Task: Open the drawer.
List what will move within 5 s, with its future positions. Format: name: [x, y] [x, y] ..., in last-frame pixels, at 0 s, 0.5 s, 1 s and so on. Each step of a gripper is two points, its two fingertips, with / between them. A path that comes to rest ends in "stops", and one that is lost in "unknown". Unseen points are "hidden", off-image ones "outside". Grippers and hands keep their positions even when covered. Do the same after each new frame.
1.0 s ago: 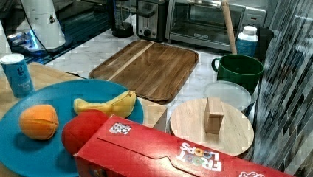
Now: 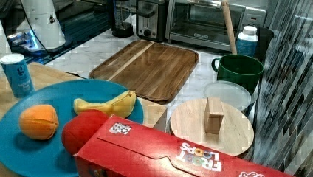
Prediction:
robot gripper: outside outside [132, 25]/[152, 19] [120, 46]/[139, 36] [109, 56]/[130, 45] [99, 66]/[121, 54] [99, 75]/[119, 64] [100, 83]/[119, 73] [96, 88]/[117, 78] [94, 91]/[117, 82] [101, 89]/[125, 82]

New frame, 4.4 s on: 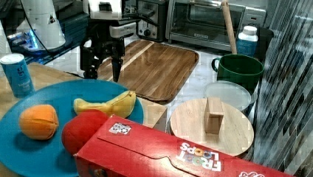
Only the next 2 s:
wooden drawer with black handle: [80, 117] [82, 115] [85, 114] [91, 108] [114, 88]
robot gripper: [93, 92]/[116, 82] [99, 90]/[124, 82] [106, 88]/[132, 82] [115, 83]/[141, 79] [137, 66]/[155, 63]

